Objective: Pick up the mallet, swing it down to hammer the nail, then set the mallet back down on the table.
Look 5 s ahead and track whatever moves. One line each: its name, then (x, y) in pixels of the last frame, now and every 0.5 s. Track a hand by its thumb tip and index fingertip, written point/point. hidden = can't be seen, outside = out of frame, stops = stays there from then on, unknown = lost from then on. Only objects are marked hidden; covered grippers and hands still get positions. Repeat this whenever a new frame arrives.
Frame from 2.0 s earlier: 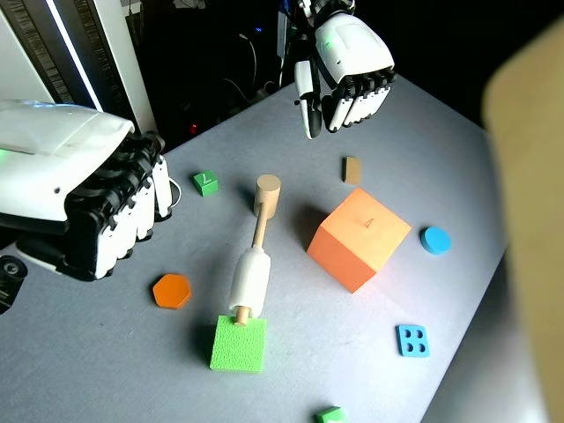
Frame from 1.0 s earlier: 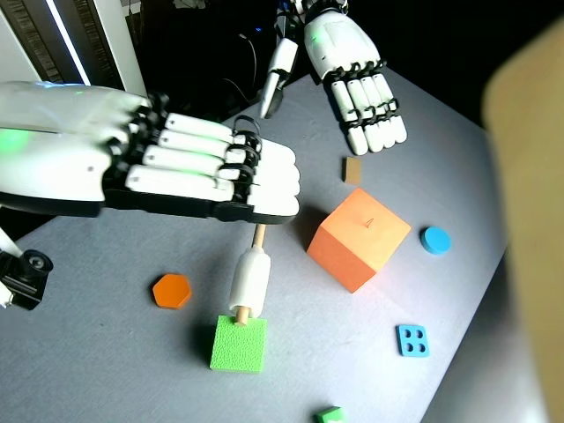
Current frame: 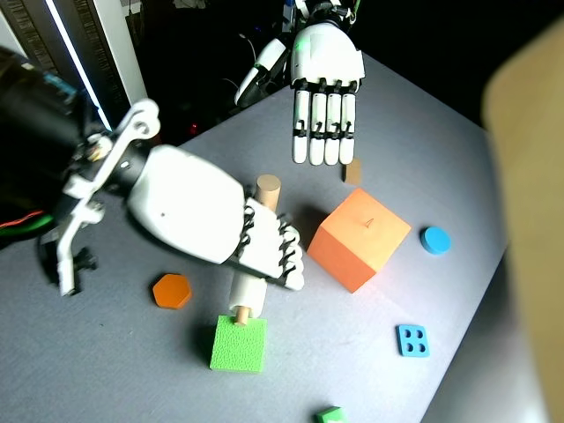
wooden mallet with white grip: (255, 253) (255, 253) (255, 253) (255, 253) (255, 253) (254, 253) (253, 253) (249, 252) (248, 243) (222, 240) (250, 251)
left robot hand: (207, 236)/(293, 234) (225, 258)/(313, 253) (231, 268)/(314, 263) (230, 272)/(310, 269) (227, 272)/(306, 273) (228, 272)/(302, 272) (231, 273)/(285, 268) (232, 273)/(266, 266) (229, 271)/(256, 260) (195, 273)/(231, 260) (217, 294)/(256, 278)
right robot hand: (239, 104)/(300, 161) (258, 127)/(317, 183) (274, 141)/(338, 194) (282, 146)/(349, 197) (279, 150)/(346, 202) (281, 155)/(347, 206) stops

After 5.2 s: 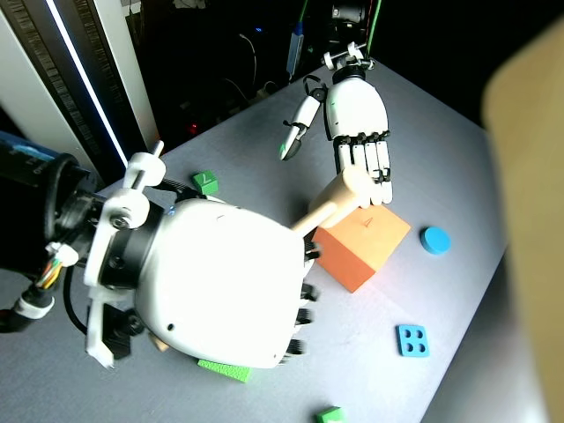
wooden mallet with white grip: (267, 257) (289, 246) (311, 234) (335, 227) (339, 240) (311, 255) (279, 238) (236, 241) (249, 235) (261, 229) (266, 231)
left robot hand: (231, 304)/(271, 286) (255, 290)/(293, 272) (278, 277)/(315, 258) (303, 269)/(338, 249) (309, 280)/(343, 262) (282, 292)/(316, 275) (251, 279)/(288, 262) (216, 269)/(250, 253) (232, 258)/(263, 247) (249, 247)/(276, 240) (251, 236)/(310, 237)
right robot hand: (283, 159)/(349, 207) (283, 159)/(349, 207) (283, 159)/(349, 208) (284, 160)/(350, 208) (284, 160)/(350, 208) (283, 160)/(350, 208) (284, 160)/(351, 209) (283, 160)/(351, 210) (285, 158)/(355, 209) (288, 155)/(359, 209) (289, 140)/(360, 198)

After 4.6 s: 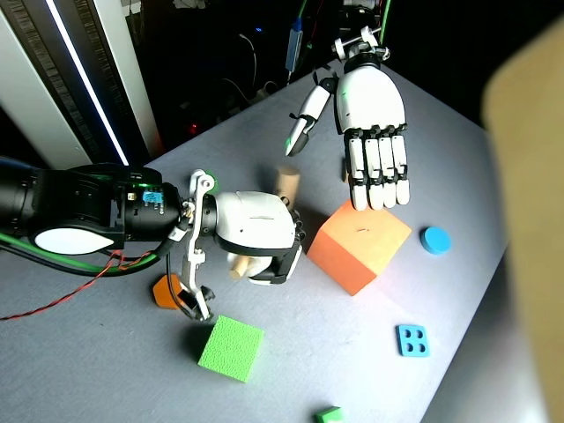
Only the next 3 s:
wooden mallet with white grip: (264, 228) (267, 232) (268, 247) stops
left robot hand: (252, 245)/(279, 239) (251, 234)/(317, 236) (245, 234)/(315, 238) (210, 208)/(295, 216) (181, 202)/(267, 195) (156, 205)/(232, 182) (145, 220)/(185, 196)
right robot hand: (288, 154)/(360, 209) (289, 137)/(360, 195) (288, 136)/(360, 194) (287, 134)/(363, 193) (286, 135)/(352, 193) (288, 140)/(340, 188) (299, 154)/(336, 164)

